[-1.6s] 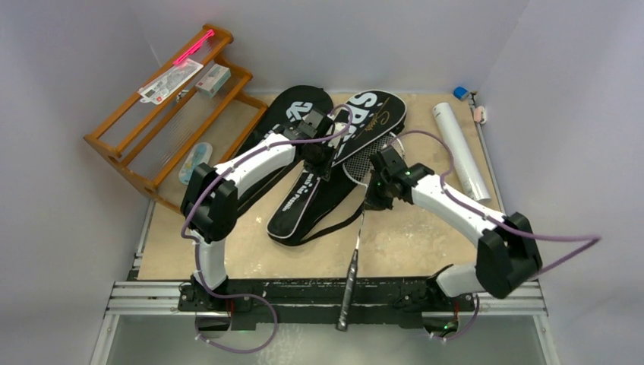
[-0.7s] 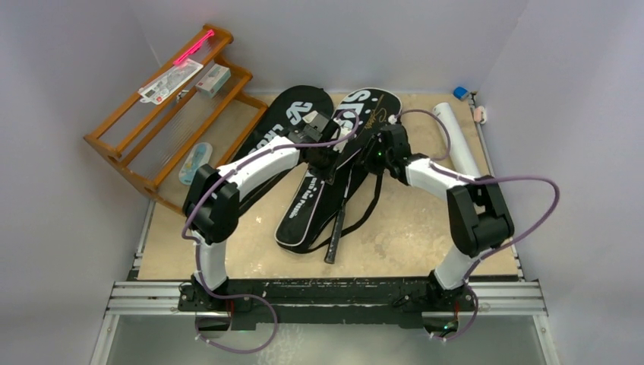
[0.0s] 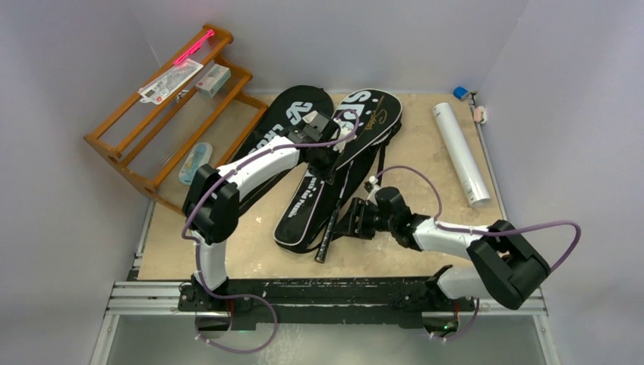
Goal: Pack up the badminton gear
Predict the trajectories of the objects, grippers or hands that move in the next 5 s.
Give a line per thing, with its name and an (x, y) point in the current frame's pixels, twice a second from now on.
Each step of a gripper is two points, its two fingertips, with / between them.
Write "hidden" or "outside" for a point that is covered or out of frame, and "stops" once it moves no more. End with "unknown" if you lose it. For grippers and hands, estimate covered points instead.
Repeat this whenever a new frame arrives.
black racket bag with white piping: (338, 167) (338, 167) (338, 167) (344, 165) (345, 165) (342, 165) (341, 165) (340, 165) (340, 165) (339, 180) (334, 202)
robot's left gripper: (332, 182)/(333, 183) (332, 183)/(333, 183) (332, 184)/(333, 184) (336, 184)/(337, 184) (351, 186)/(351, 186) (329, 184)/(330, 185) (322, 181)/(323, 182) (323, 186)/(324, 187) (320, 184)/(321, 185) (325, 179)/(339, 194) (350, 183)/(362, 204)
robot's right gripper: (333, 228)/(344, 232) (326, 234)/(335, 237) (322, 232)/(324, 233) (320, 220)/(323, 221) (322, 216)/(326, 217) (331, 199)/(346, 202) (391, 163)/(407, 174) (408, 142)/(423, 159) (410, 136)/(412, 138) (416, 151)/(416, 151) (414, 175)/(414, 176)

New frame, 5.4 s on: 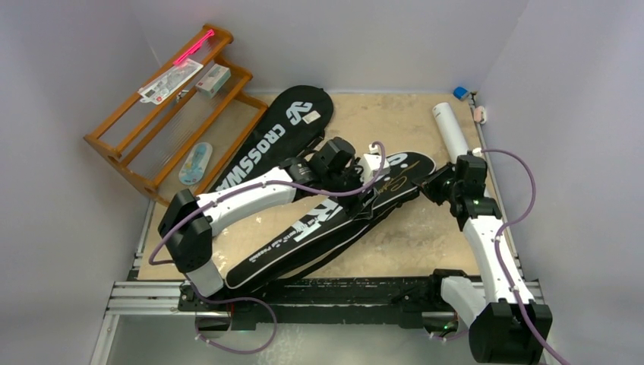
robot's left gripper: (363, 196)/(372, 216) (360, 207)/(369, 229) (362, 204)/(363, 206) (358, 206)/(359, 207) (359, 207)/(359, 209) (358, 203)/(359, 204) (361, 196)/(369, 214) (389, 226)/(390, 227) (390, 220)/(391, 221) (391, 211)/(398, 216) (387, 203)/(388, 204)
robot's right gripper: (415, 181)/(416, 182) (415, 181)/(416, 182) (426, 181)/(427, 182) (433, 169)/(446, 184) (432, 176)/(442, 188) (445, 180)/(446, 181) (445, 184)/(445, 184) (441, 182)/(442, 182) (439, 181)/(440, 182) (438, 179)/(438, 180) (436, 177)/(437, 177)

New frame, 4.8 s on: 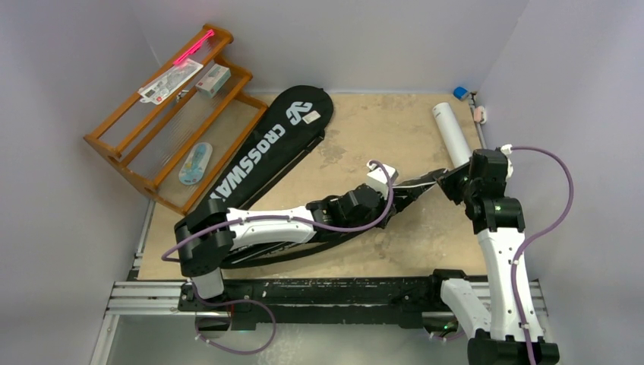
black racket bag with white piping: (328, 219) (327, 213) (325, 208) (324, 205) (324, 204) (324, 204) (325, 204) (326, 206) stops
robot's left gripper: (390, 205)/(394, 208) (381, 203)/(382, 203) (394, 205)/(401, 209) (405, 200)/(414, 207) (405, 194)/(411, 197) (407, 190)/(411, 191) (408, 190)/(408, 190) (401, 190)/(401, 191) (376, 196)/(377, 196) (331, 205)/(332, 206) (359, 212)/(375, 220)

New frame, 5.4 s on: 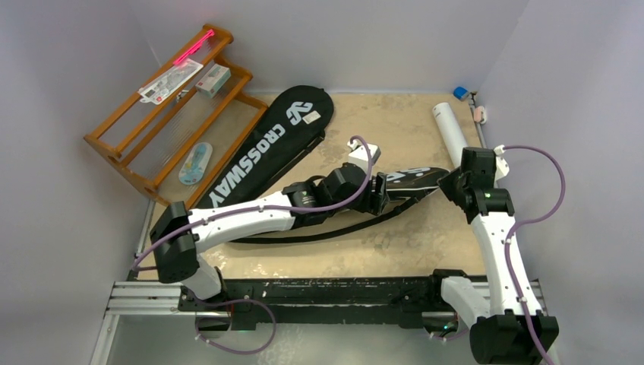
robot's left gripper: (368, 192)/(388, 200) (374, 193)/(390, 200) (381, 195)/(386, 197) (380, 194)/(381, 195) (350, 198)/(355, 200) (372, 193)/(386, 199) (375, 189)/(388, 194) (382, 193)/(389, 196) (384, 195)/(388, 196) (383, 193)/(384, 194) (373, 192)/(387, 197)

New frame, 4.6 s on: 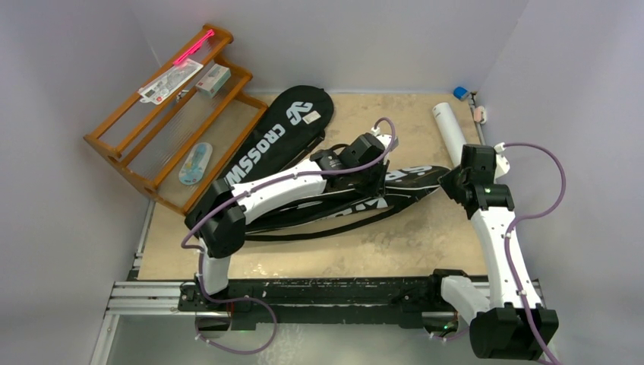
robot's left gripper: (382, 193)/(383, 193) (373, 192)/(389, 198) (385, 188)/(396, 191) (388, 185)/(389, 185) (354, 185)/(355, 185) (365, 194)/(376, 197) (386, 202)/(405, 208) (384, 198)/(400, 201) (385, 191)/(389, 191) (384, 187)/(385, 187) (355, 189)/(356, 189)

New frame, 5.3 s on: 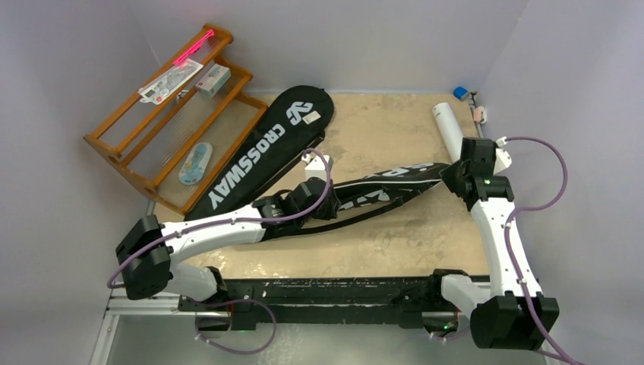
robot's left gripper: (338, 203)/(340, 203) (373, 207)/(392, 210) (378, 189)/(395, 187) (380, 185)/(391, 183) (379, 187)/(392, 189) (381, 186)/(392, 194) (389, 186)/(397, 194) (389, 183)/(393, 186) (386, 182)/(387, 182) (363, 185)/(365, 186) (330, 195)/(344, 205)

